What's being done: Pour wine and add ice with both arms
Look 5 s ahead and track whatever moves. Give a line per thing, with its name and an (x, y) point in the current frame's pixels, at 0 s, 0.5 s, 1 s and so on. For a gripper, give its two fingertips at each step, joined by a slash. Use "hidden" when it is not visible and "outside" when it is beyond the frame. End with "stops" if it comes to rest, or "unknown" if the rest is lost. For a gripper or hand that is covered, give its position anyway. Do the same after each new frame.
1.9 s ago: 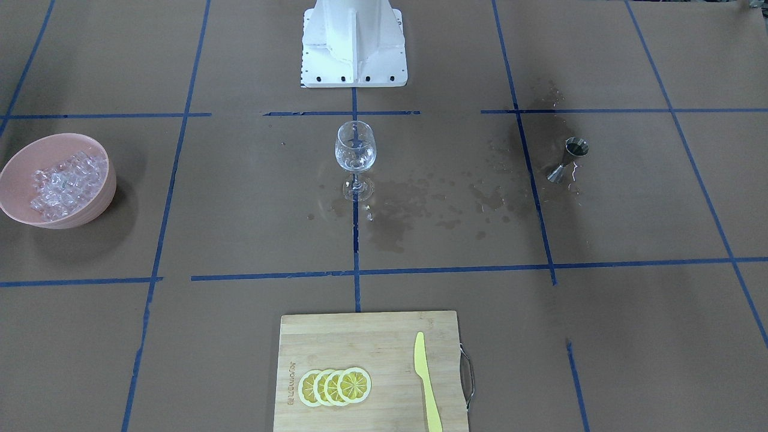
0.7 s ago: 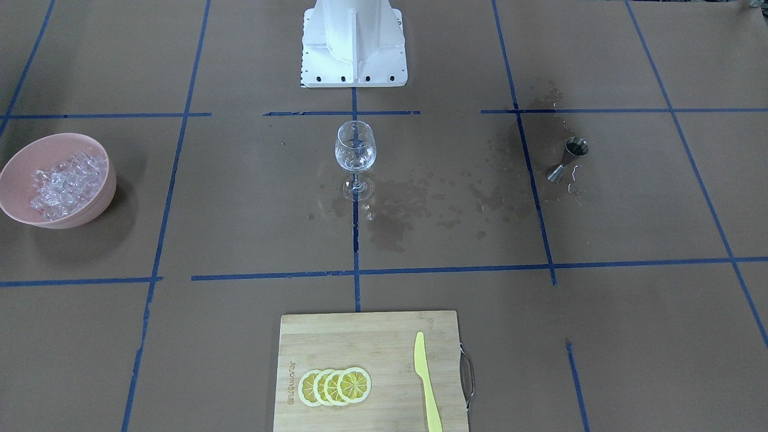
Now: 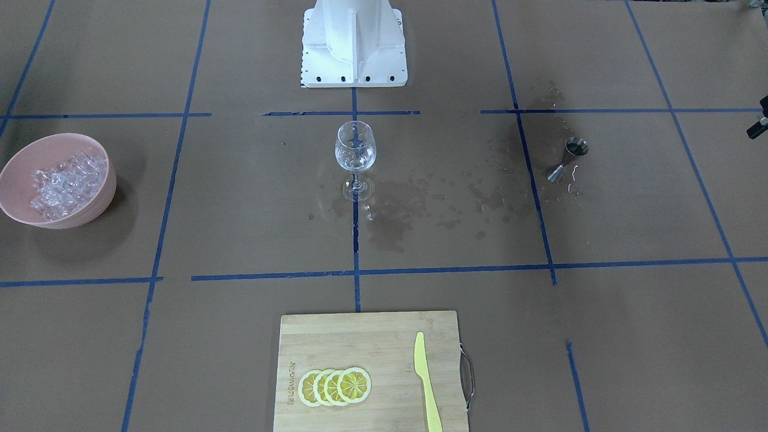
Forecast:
robot's left gripper: outside/(745, 130) (744, 152)/(701, 125) (669, 169)/(626, 147) (639, 164)/(595, 151) (613, 148)/(572, 141) (608, 142)/(567, 136) (591, 147)/(551, 143) (593, 155)/(553, 153) (581, 165)/(544, 163) (589, 170)/(555, 169) (583, 172)/(556, 171)

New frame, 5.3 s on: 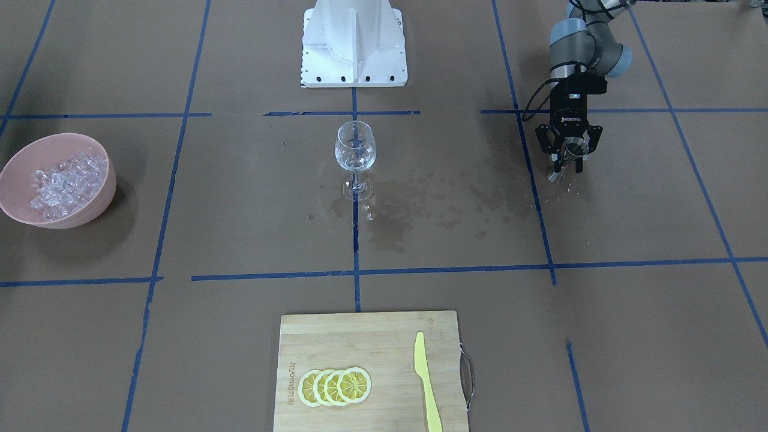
steel jigger: (568, 158) (563, 154) (536, 149) (486, 141) (440, 129) (420, 124) (406, 124) (398, 126) (397, 128) (394, 133) (392, 137)
robot's left gripper: (574, 173)/(561, 173) (569, 171)/(560, 170) (530, 165)/(520, 164) (476, 160)/(466, 157) (441, 148)/(430, 146) (422, 142)/(411, 140) (405, 144)/(394, 143) (403, 143)/(394, 144) (402, 145)/(395, 147) (397, 146)/(392, 149) (395, 150)/(393, 153)

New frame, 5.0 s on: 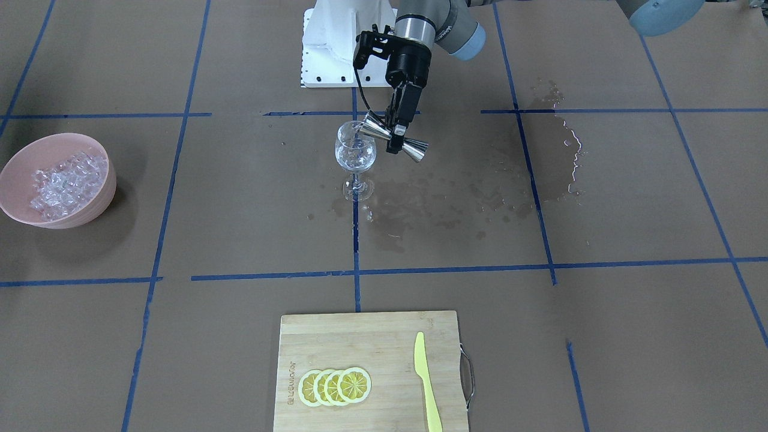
steel jigger: (392, 137) (391, 136) (390, 135) (396, 134) (444, 130) (512, 131) (581, 133) (638, 135) (629, 137) (621, 139) (611, 141)
robot's left gripper: (395, 150)/(393, 153) (392, 150)/(391, 154) (389, 149)/(391, 153) (391, 143)/(394, 148) (450, 142)/(445, 147) (577, 152)/(566, 156) (641, 149)/(629, 152) (649, 148)/(638, 151) (634, 146)/(622, 145) (620, 156)/(610, 154) (596, 163)/(587, 160)

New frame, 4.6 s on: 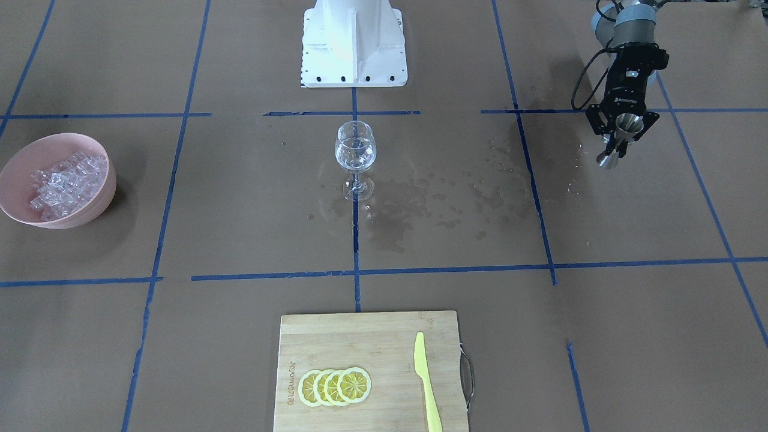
steel jigger: (619, 139) (610, 141) (600, 143) (591, 145) (589, 145) stops
robot's left gripper: (616, 158)/(605, 156) (594, 163)/(585, 160) (588, 163)/(580, 160) (587, 163)/(579, 160) (585, 162)/(576, 159) (582, 161)/(574, 158) (583, 161)/(572, 157) (599, 159)/(563, 146) (601, 144)/(567, 126) (630, 119)/(599, 98) (665, 126)/(632, 106)

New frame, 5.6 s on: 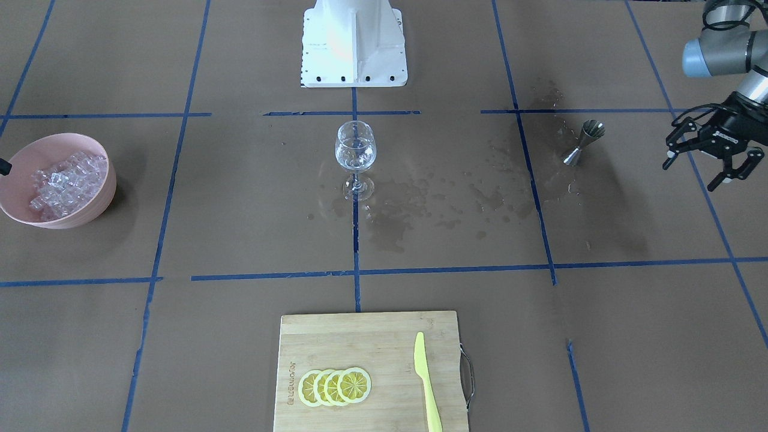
clear ice cube: (59, 181) (59, 181) (59, 181) (59, 181) (63, 176) (77, 157) (177, 135) (292, 111) (342, 102) (345, 103) (350, 125)
robot's left gripper: (716, 193)/(673, 173) (755, 211)/(709, 191) (767, 196)/(720, 178) (767, 193)/(723, 178) outside/(724, 177) stops
robot's right gripper: (12, 167)/outside (42, 163)/outside (73, 172)/(30, 177) (74, 176)/(39, 178) (68, 179)/(57, 180) (82, 156)/(72, 158) (195, 135)/(186, 137) (332, 105)/(322, 106) (356, 99)/(346, 101) (357, 101)/(347, 102) (361, 105)/(344, 106)

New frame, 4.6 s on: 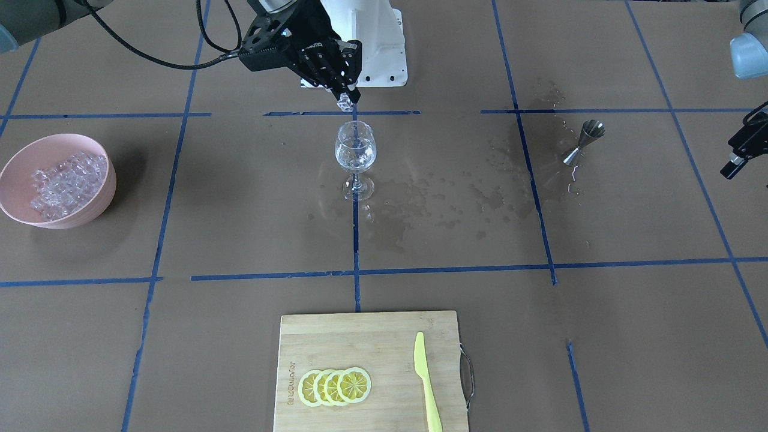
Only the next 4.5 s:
clear ice cube: (346, 103) (350, 128) (355, 154) stops
robot's left gripper: outside/(726, 176) outside/(729, 173) outside/(731, 172) outside/(742, 179) outside outside outside outside stops
robot's right gripper: (358, 101)/(348, 102) (362, 105)/(342, 107) (349, 111)/(326, 112) (254, 149)/(230, 147) (105, 180)/(75, 180) outside outside outside outside outside

